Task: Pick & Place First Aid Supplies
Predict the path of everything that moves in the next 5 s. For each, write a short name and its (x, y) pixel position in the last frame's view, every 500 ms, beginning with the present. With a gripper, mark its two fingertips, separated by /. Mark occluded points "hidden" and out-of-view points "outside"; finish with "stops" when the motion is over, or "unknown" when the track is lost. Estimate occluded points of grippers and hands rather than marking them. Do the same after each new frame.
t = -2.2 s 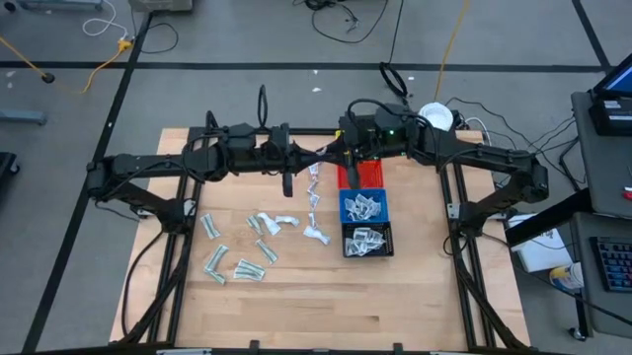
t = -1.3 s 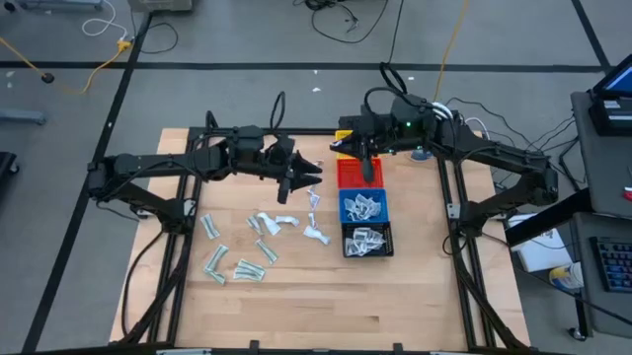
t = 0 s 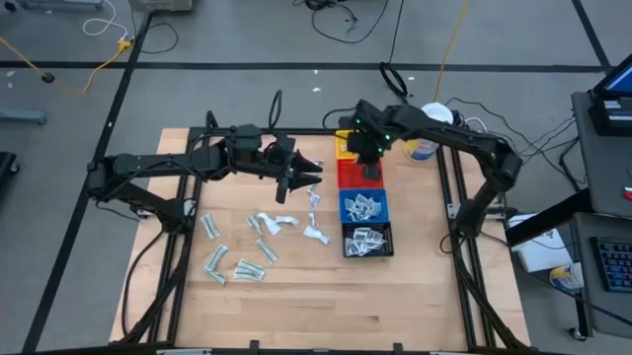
robot's left gripper: (322, 171)/(321, 180) (322, 172)/(321, 182) (322, 173)/(321, 182) (321, 173)/(321, 182) (320, 170)/(320, 179) (314, 177)/(318, 178) (288, 203)/(296, 200) (293, 208)/(303, 205) (308, 215)/(318, 212) (306, 219)/(315, 216) (307, 217)/(308, 217)
robot's right gripper: (358, 165)/(358, 165) (356, 136)/(356, 136) (357, 145)/(357, 145) (356, 146)/(357, 137) (336, 139)/(339, 129) (352, 161)/(355, 149) (357, 158)/(359, 145) (374, 161)/(373, 146) (385, 174)/(380, 159) stops

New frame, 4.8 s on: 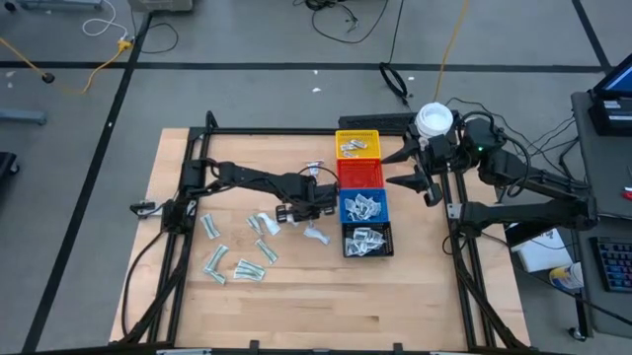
small white ointment packet: (311, 221) (311, 208) (318, 177) (320, 157) (322, 152) (329, 150) hidden hidden hidden hidden hidden
robot's left gripper: (307, 217)/(311, 217) (310, 198)/(310, 198) (325, 162)/(325, 162) (319, 150)/(319, 150) (327, 146)/(327, 146) (331, 148)/(331, 148) (328, 138)/(329, 143) (326, 141)/(326, 151) stops
robot's right gripper: (386, 179)/(381, 163) (386, 178)/(381, 162) (379, 161)/(378, 146) (360, 154)/(361, 142) (332, 158)/(333, 146) (327, 155)/(327, 150) (332, 158)/(332, 158) (350, 137)/(350, 137) (355, 130)/(355, 130) (356, 144)/(357, 141) (355, 149)/(356, 139)

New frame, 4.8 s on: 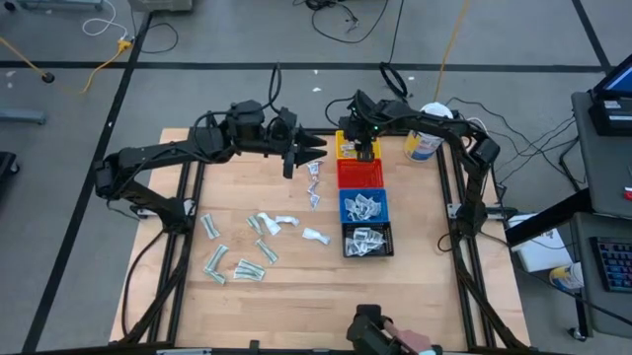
robot's left gripper: (326, 144)/(326, 153) (326, 147)/(326, 155) (324, 144)/(325, 151) (324, 145)/(325, 151) (324, 145)/(325, 151) (324, 145)/(325, 152) (324, 145)/(325, 151) (302, 156)/(309, 159) (298, 161)/(308, 162) (306, 190)/(317, 190) (306, 203)/(316, 203)
robot's right gripper: (355, 149)/(355, 139) (359, 144)/(363, 135) (353, 140)/(362, 138) (357, 156)/(366, 153) (351, 154)/(359, 151) (358, 145)/(367, 144) (350, 150)/(356, 143) (374, 158)/(378, 149) (383, 152)/(388, 143) stops

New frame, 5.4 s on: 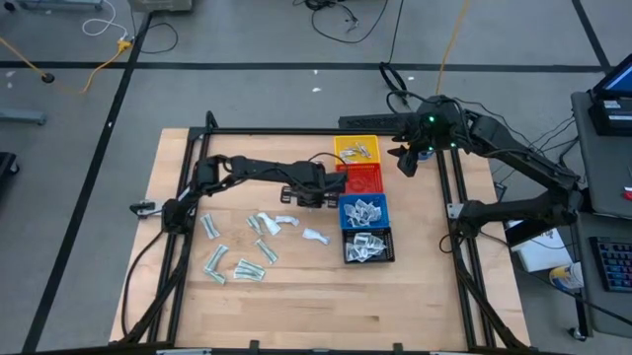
small white ointment packet: hidden hidden (311, 177) (311, 162) (315, 147) (320, 147) (322, 150) (352, 146) (354, 154) stops
robot's left gripper: (309, 205)/(312, 205) (310, 204)/(310, 204) (316, 188)/(316, 188) (305, 166)/(305, 166) (315, 151)/(315, 151) (318, 152)/(318, 152) (319, 154)/(319, 155) (313, 140)/(315, 147) (309, 134)/(313, 140) (302, 138)/(307, 143) (298, 155)/(305, 159)
robot's right gripper: (388, 152)/(392, 141) (388, 151)/(392, 141) (378, 135)/(383, 126) (348, 132)/(352, 124) (319, 145)/(322, 137) (317, 149)/(320, 140) (319, 152)/(319, 152) (348, 139)/(348, 139) (355, 145)/(355, 144) (347, 146)/(351, 136) (338, 123)/(343, 113)

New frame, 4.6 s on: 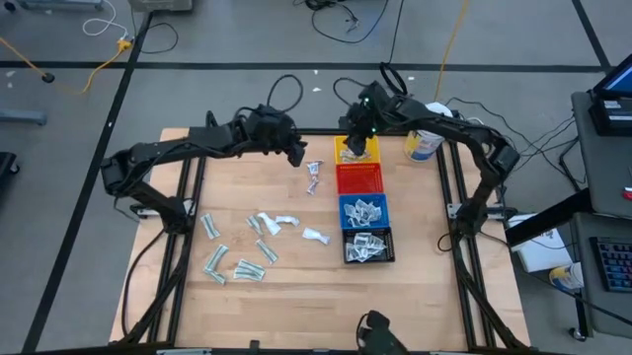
small white ointment packet: (312, 187) (312, 187) hidden hidden hidden hidden (320, 151) (321, 152) (322, 151) (328, 152) (350, 150)
robot's left gripper: (301, 139)/(307, 145) (299, 157)/(307, 161) (305, 180)/(312, 183) (309, 185)/(313, 186) (309, 190)/(311, 191) (313, 177)/(313, 177) (319, 161)/(319, 161) (321, 155)/(321, 155) (321, 156)/(321, 156) (320, 152)/(321, 154) (320, 154)/(319, 160)
robot's right gripper: (344, 142)/(349, 133) (338, 118)/(343, 108) (346, 109)/(351, 97) (346, 109)/(351, 97) (346, 111)/(351, 99) (348, 112)/(353, 101) (338, 125)/(341, 115) (317, 154)/(318, 142) (315, 153)/(316, 147) (321, 150)/(321, 150) (347, 136)/(347, 136)

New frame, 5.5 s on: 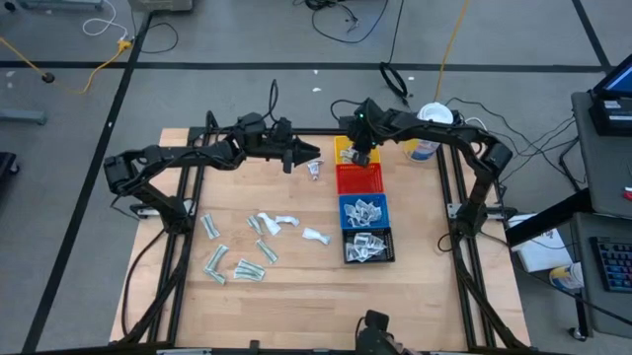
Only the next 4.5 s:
robot's left gripper: (320, 151)/(320, 155) (320, 151)/(320, 155) (319, 146)/(320, 151) (316, 149)/(319, 152) (298, 149)/(306, 150) (311, 176)/(319, 177) (310, 179)/(315, 180) (314, 180)/(314, 181) (311, 165)/(311, 165) (310, 155)/(310, 155)
robot's right gripper: (353, 148)/(353, 146) (351, 152)/(354, 142) (338, 140)/(342, 129) (338, 144)/(341, 131) (351, 134)/(353, 121) (352, 135)/(354, 121) (352, 136)/(354, 121) (353, 134)/(356, 120) (344, 137)/(347, 124) (309, 156)/(312, 143)

